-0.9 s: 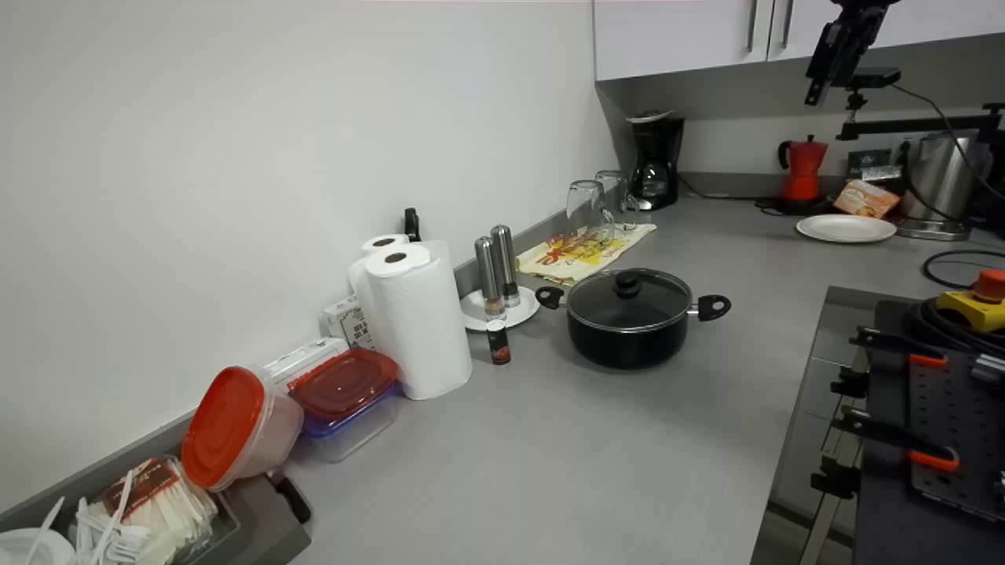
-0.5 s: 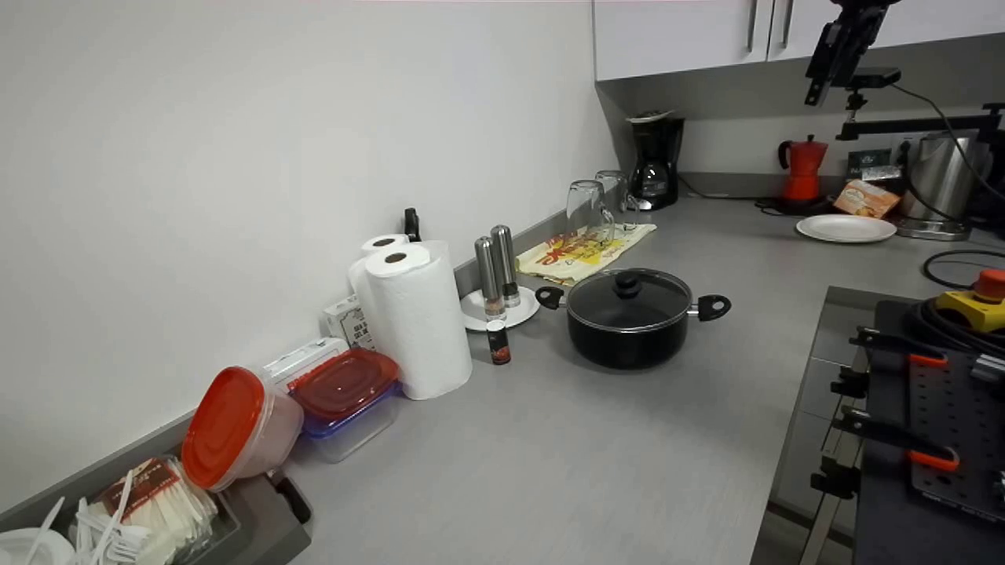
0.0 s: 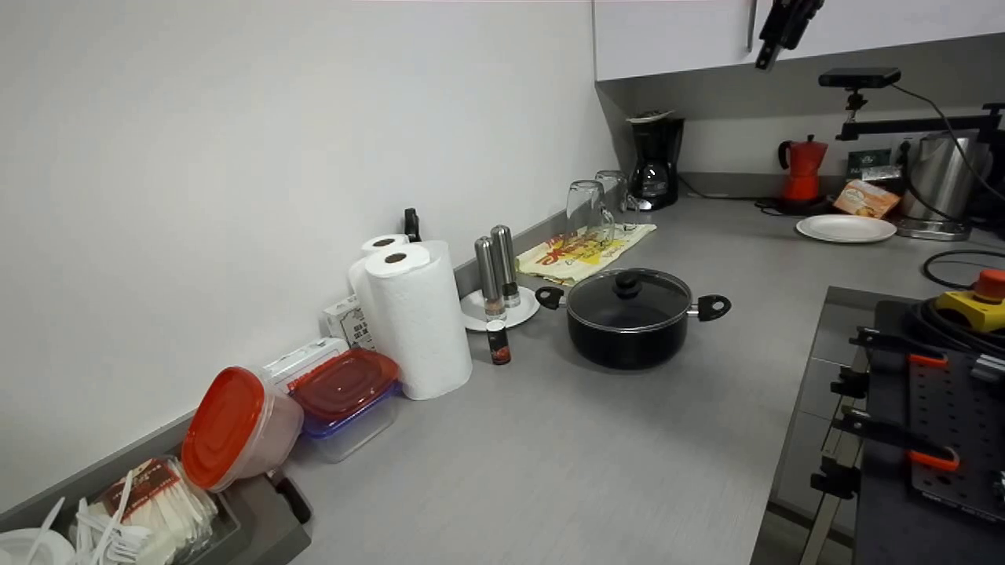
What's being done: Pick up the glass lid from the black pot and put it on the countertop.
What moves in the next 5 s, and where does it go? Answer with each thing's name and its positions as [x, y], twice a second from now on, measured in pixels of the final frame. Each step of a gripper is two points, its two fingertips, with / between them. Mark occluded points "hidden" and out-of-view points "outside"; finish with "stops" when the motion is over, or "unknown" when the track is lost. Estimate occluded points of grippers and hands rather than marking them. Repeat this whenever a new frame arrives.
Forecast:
glass lid with black knob: [628, 298] [628, 298] [628, 298] [628, 298] [628, 298] [628, 298] [628, 298] [628, 298] [628, 298] [628, 297] [606, 272]
gripper: [785, 46]/[760, 69] [667, 61]/[646, 83] [655, 150]/[636, 171] [651, 202]/[634, 225] [640, 234]/[625, 258] [625, 239]/[609, 262] [629, 253]/[612, 276] [633, 264]/[614, 286] [639, 273]/[622, 293] [637, 278]/[627, 290] [629, 269]/[619, 281]

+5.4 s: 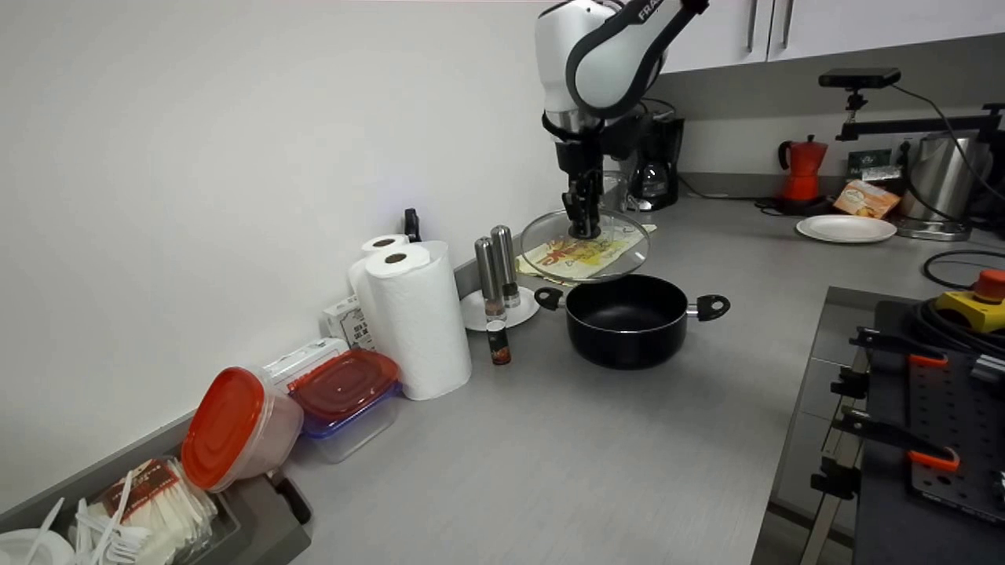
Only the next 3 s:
glass lid with black knob: [584, 246] [532, 259] [509, 352] [520, 437] [531, 510] [540, 534] [546, 543]
gripper: [594, 223]/[586, 236] [542, 224]/[538, 241] [515, 311]/[515, 336] [527, 410]/[526, 439] [534, 474]/[531, 507] [544, 499]/[541, 533] [549, 497]/[547, 541]

